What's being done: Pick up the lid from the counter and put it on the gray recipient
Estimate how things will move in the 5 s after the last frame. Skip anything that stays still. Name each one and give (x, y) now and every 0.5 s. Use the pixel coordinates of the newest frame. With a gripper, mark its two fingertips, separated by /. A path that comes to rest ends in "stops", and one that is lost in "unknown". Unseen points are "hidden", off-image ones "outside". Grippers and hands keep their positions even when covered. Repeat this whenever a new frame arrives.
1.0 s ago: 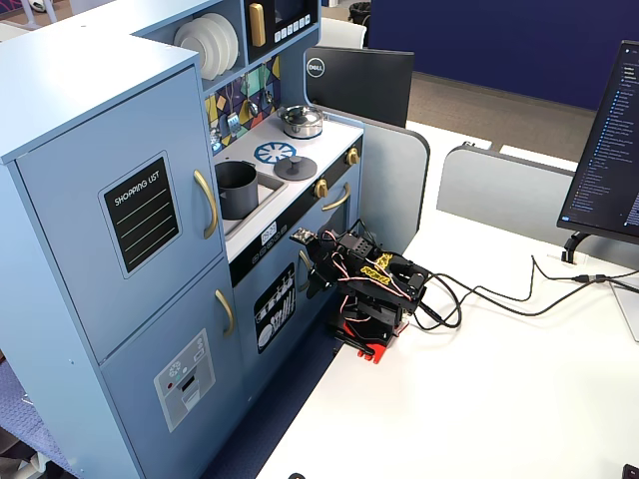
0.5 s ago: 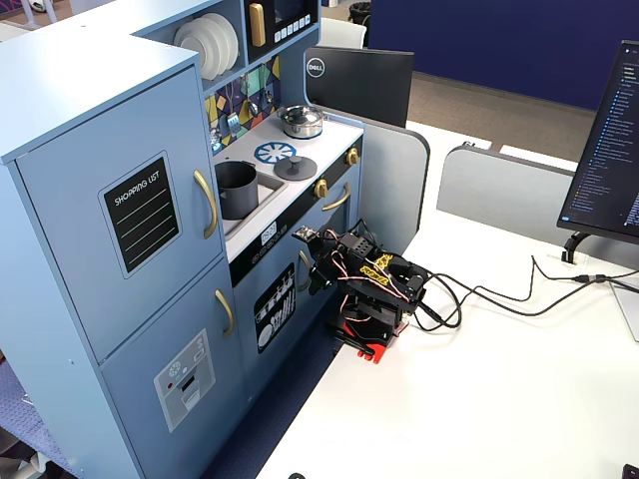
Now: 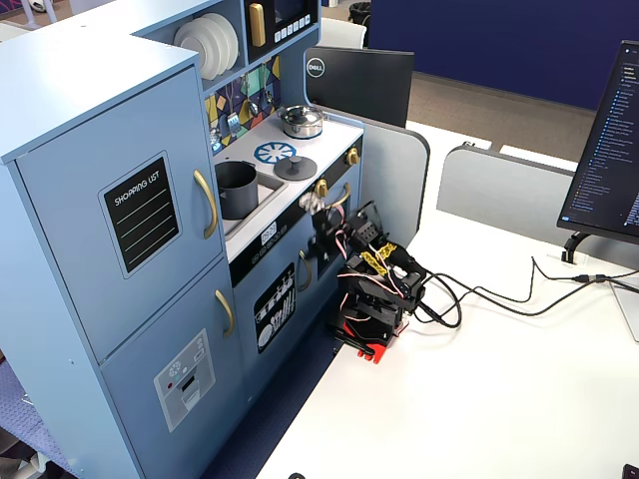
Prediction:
gray lid: (296, 168) (296, 168) (296, 168) (296, 168) (296, 168) (296, 168) (282, 141) (264, 147) (246, 162) (234, 171) (234, 172)
black robot gripper: (307, 258)/(310, 255) (299, 183)/(304, 179) (291, 169)/(312, 161) (286, 167)/(307, 159) (281, 165)/(303, 157) (285, 165)/(299, 159) (274, 138)/(286, 133) (256, 145)/(265, 138) (237, 161)/(244, 153) (225, 171)/(230, 162) (224, 172)/(229, 163)

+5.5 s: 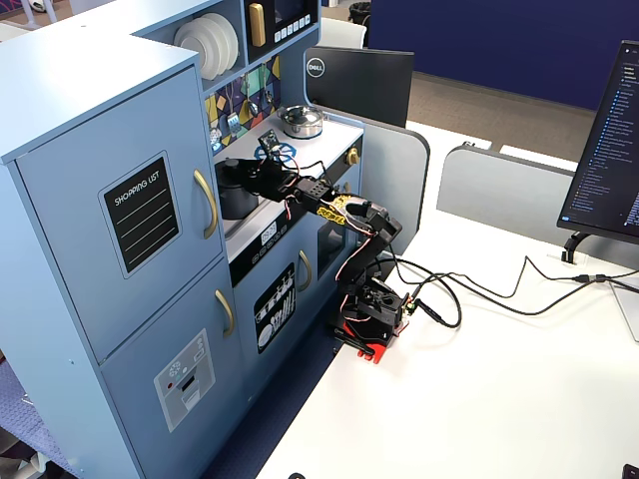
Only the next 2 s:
black robot gripper: (224, 173)/(229, 164) (220, 179)/(238, 164) (252, 205)/(266, 191) (293, 261)/(300, 249) (307, 296)/(310, 293)

